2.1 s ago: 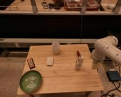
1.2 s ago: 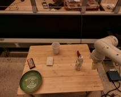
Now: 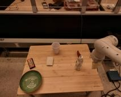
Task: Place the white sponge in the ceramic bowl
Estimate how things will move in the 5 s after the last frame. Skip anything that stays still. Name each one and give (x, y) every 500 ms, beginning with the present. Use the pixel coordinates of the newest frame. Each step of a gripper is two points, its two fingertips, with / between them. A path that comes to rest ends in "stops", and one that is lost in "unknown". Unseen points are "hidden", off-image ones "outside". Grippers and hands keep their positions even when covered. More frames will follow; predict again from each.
robot's right gripper: (93, 68)/(90, 57) (86, 55)/(81, 44) (74, 47)/(67, 37) (75, 46)/(67, 36) (69, 44)/(59, 39) (65, 46)/(55, 42) (65, 46)/(55, 42) (65, 46)/(55, 42) (65, 46)/(55, 42) (65, 46)/(55, 43) (61, 48)/(50, 49)

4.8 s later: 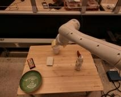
white sponge: (50, 61) (50, 61) (50, 61) (50, 61) (50, 61) (50, 61) (50, 61) (49, 61) (43, 60) (39, 63) (37, 69)
robot's right gripper: (63, 46)/(52, 46) (58, 51)/(47, 52) (56, 52)/(46, 51) (57, 54)/(48, 54) (55, 56)/(46, 56) (55, 58)/(46, 58) (54, 59)/(45, 60) (51, 60)/(46, 60) (43, 59)/(42, 59) (35, 59)/(33, 59) (34, 66)/(31, 68)

